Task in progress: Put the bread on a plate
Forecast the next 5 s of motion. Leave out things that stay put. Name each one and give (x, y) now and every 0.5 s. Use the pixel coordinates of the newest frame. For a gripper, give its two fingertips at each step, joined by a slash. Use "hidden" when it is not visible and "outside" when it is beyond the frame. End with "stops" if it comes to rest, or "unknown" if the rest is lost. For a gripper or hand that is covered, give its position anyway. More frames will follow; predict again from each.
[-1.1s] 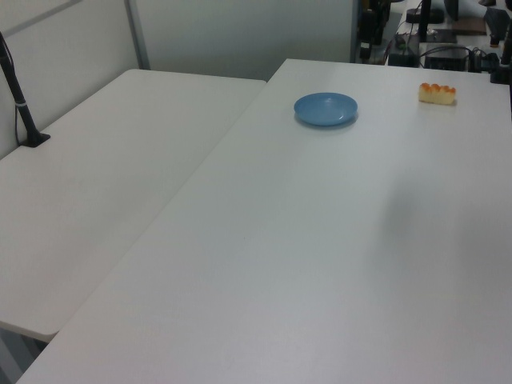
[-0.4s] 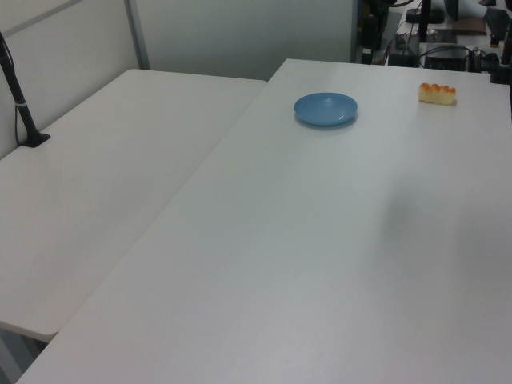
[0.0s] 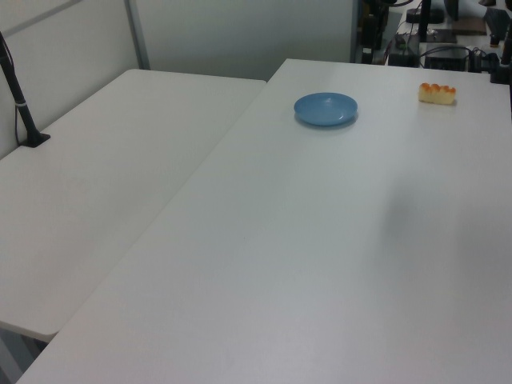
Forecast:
small yellow bread loaf with orange crust: (437, 94) (437, 94) (437, 94) (437, 94) (437, 94) (437, 94) (437, 94) (437, 94) (437, 94) (435, 94) (420, 86)
gripper: (375, 50)/(366, 64) (379, 51)/(371, 65) (380, 50)/(372, 64) (413, 28)/(404, 40) (452, 13)/(443, 26) (449, 50)/(441, 65) (448, 73)/(436, 85) (452, 75)/(440, 87) (449, 82)/(437, 95) (440, 93)/(435, 99) (432, 89)/(426, 95)

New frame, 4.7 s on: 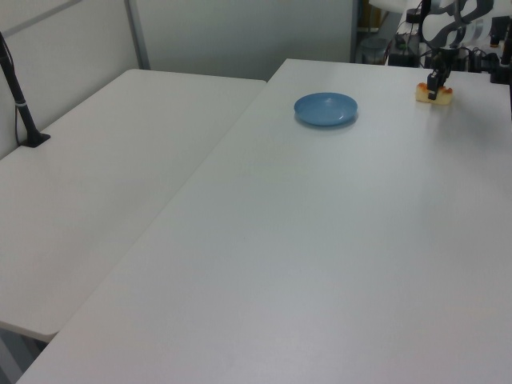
small yellow bread loaf with orange crust: (434, 94) (410, 80) (376, 72) (352, 84) (331, 95) (327, 102) (325, 106) stops
gripper: (439, 93)/(433, 99) (426, 80)/(419, 86) (382, 72)/(374, 76) (347, 83)/(338, 85) (337, 95)/(328, 98) (342, 92)/(324, 98) (347, 75)/(330, 80) (394, 21)/(375, 25) (411, 8)/(399, 17) (375, 38)/(364, 49) (376, 48)/(365, 61)

